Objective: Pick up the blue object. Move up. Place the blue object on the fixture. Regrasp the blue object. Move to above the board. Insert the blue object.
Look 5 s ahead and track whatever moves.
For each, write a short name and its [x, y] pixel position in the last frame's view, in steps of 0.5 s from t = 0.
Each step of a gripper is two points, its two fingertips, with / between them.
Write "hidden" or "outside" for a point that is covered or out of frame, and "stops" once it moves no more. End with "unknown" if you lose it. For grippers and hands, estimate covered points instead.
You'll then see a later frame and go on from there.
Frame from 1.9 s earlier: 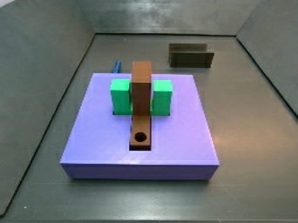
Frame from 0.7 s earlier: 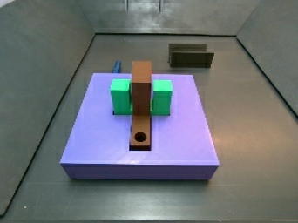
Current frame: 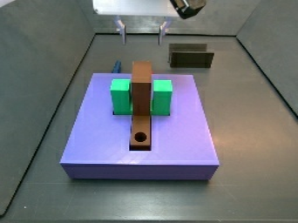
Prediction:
blue peg: [115, 73] [115, 73] [115, 73] [115, 73] [115, 73] [115, 73] [115, 73] [114, 73] [114, 73] [114, 73] [112, 63]
gripper: [159, 43]/[126, 42] [147, 55]/[114, 54] [132, 69]/[100, 68] [128, 77]/[97, 76] [128, 81]/[98, 81] [127, 82]/[97, 82] [127, 83]/[97, 82] [117, 82]/[104, 82] [118, 82]/[104, 81] [119, 83]/[106, 82] [117, 68]/[103, 68]

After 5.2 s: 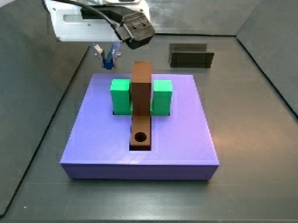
blue peg: [111, 57] [130, 43] [146, 39] [161, 36] [177, 33] [184, 37] [190, 42] [196, 46] stops
gripper: [117, 66]/[102, 66] [137, 49]/[122, 50] [154, 39]/[140, 39] [171, 36]/[157, 37] [184, 36]/[170, 36] [193, 37]/[179, 38] [198, 42]/[185, 42] [203, 47]/[189, 48] [210, 48]/[185, 49] [214, 47]/[184, 48] [214, 43]/[184, 46]

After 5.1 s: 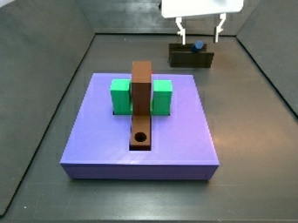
gripper: [215, 41]/[185, 44] [220, 34]/[190, 38] [224, 27]/[194, 32] [221, 26]/[191, 32] [217, 27]/[187, 33] [213, 39]/[183, 41] [211, 45]/[182, 48] [211, 47]/[182, 50] [211, 47]/[181, 49] [209, 46]/[179, 49] [200, 47]/[187, 48]

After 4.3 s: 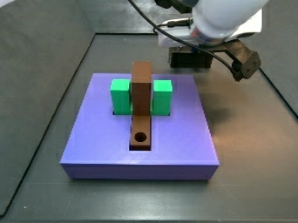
blue peg: [197, 48] [195, 47] [194, 45] [193, 44] [195, 34] [198, 20] hidden hidden hidden hidden [142, 18]
gripper: [209, 46]/[180, 48] [203, 47]/[184, 49] [199, 46]/[186, 47] [200, 44]/[186, 45] [200, 41]/[187, 43] outside outside outside outside outside outside

